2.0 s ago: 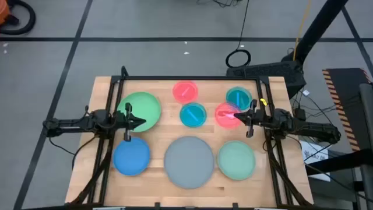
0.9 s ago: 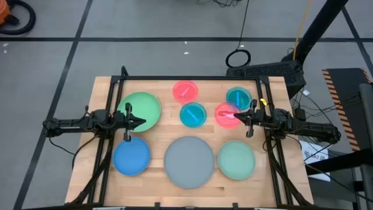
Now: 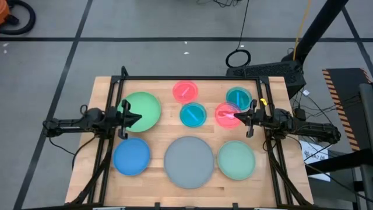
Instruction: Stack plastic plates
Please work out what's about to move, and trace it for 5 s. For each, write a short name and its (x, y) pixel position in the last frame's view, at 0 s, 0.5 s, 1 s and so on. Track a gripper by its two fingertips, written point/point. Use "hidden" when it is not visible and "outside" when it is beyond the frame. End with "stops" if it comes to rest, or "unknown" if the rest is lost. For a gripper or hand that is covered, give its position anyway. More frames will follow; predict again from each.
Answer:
robot's left gripper: (142, 116)/(142, 117) (142, 116)/(142, 117) (145, 111)/(145, 112) (143, 119)/(143, 119) (150, 118)/(150, 119) (150, 117)/(150, 118) (159, 124)/(160, 124) (159, 127)/(160, 128) (155, 123)/(157, 126) (155, 120)/(157, 124) (155, 118)/(157, 123)
robot's right gripper: (234, 115)/(234, 115) (235, 114)/(235, 114) (237, 108)/(237, 108) (236, 115)/(236, 114) (237, 112)/(237, 112) (231, 111)/(231, 110) (228, 113)/(228, 112) (227, 116)/(227, 116) stops

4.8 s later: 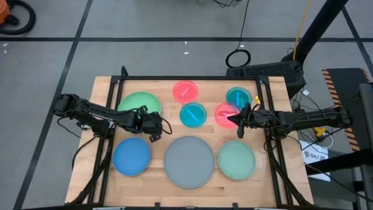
bright green plate: (139, 111) (139, 111) (139, 111) (139, 111) (139, 111) (139, 111) (139, 111) (139, 111) (138, 111) (139, 109) (155, 118)
robot's left gripper: (155, 119)/(157, 124) (155, 117)/(157, 122) (155, 117)/(157, 121) (149, 118)/(151, 122) (152, 126)/(153, 131) (151, 124)/(153, 129) (151, 123)/(154, 130) (152, 121)/(155, 129) (148, 122)/(151, 129) (149, 125)/(150, 125) (156, 128)/(156, 129)

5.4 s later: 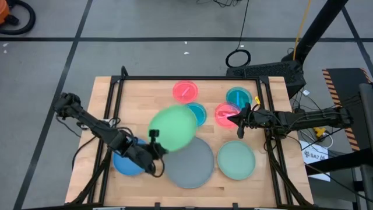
bright green plate: (173, 128) (182, 149) (184, 151) (186, 155) (188, 159) stops
robot's left gripper: (169, 152)/(169, 152) (174, 173)/(174, 174) (176, 171)/(175, 173) (174, 162)/(173, 165) (175, 148)/(174, 150) (172, 124)/(172, 127) (164, 112)/(164, 114) (153, 118)/(154, 120) (159, 116)/(159, 118) stops
robot's right gripper: (228, 118)/(228, 118) (227, 118)/(228, 118) (227, 120)/(227, 120) (227, 120)/(227, 120) (227, 120)/(227, 119) (225, 118)/(225, 118) (219, 117)/(220, 116) (219, 128)/(219, 127) (248, 141)/(249, 141) (242, 141)/(246, 137) (237, 144)/(239, 139)

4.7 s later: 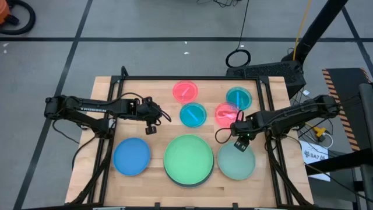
pale green plate: (237, 160) (237, 160) (230, 162) (232, 159) (208, 156) (194, 154) (189, 156) (187, 158) stops
robot's left gripper: (159, 116)/(159, 118) (160, 115)/(160, 117) (160, 115)/(160, 117) (160, 115)/(160, 117) (160, 109)/(160, 111) (157, 107)/(157, 109) (155, 107)/(156, 109) (155, 107)/(156, 109) (154, 107)/(155, 109) (150, 116)/(150, 118) (142, 133)/(142, 135)
robot's right gripper: (242, 142)/(245, 138) (235, 144)/(237, 140) (234, 144)/(235, 144) (242, 143)/(242, 143) (213, 140)/(213, 139) (202, 139)/(203, 139) (196, 141)/(196, 141) (195, 142)/(195, 141) (194, 141)/(195, 138) (201, 139)/(201, 135) (207, 136)/(207, 131)

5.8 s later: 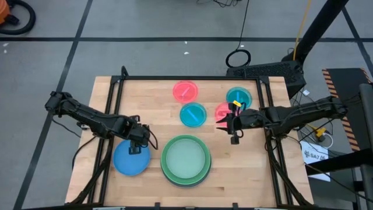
blue plate: (131, 156) (131, 156) (131, 156) (133, 157) (138, 157) (143, 149) (154, 142) (179, 143) (182, 151) stops
robot's left gripper: (141, 133)/(141, 141) (135, 134)/(136, 142) (137, 136)/(138, 144) (137, 140)/(137, 142) (137, 137)/(137, 138) (137, 129)/(137, 129) (149, 122)/(150, 122) (169, 125)/(169, 125) (173, 134)/(173, 135) (173, 136)/(174, 136) (173, 136)/(174, 138)

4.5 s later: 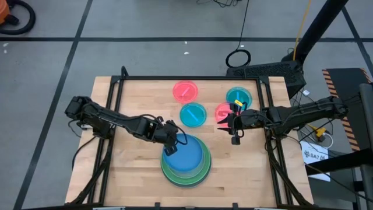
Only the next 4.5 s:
robot's left gripper: (173, 136)/(174, 136) (173, 136)/(174, 138) (173, 130)/(174, 135) (171, 117)/(172, 122) (165, 100)/(166, 105) (158, 102)/(160, 107) stops
robot's right gripper: (218, 128)/(218, 123) (218, 128)/(218, 123) (218, 128)/(218, 123) (222, 119)/(224, 116) (221, 117)/(224, 115) (217, 128)/(220, 126) (223, 126)/(225, 123) (222, 127)/(224, 124) (220, 126)/(221, 122) (220, 126)/(221, 123)

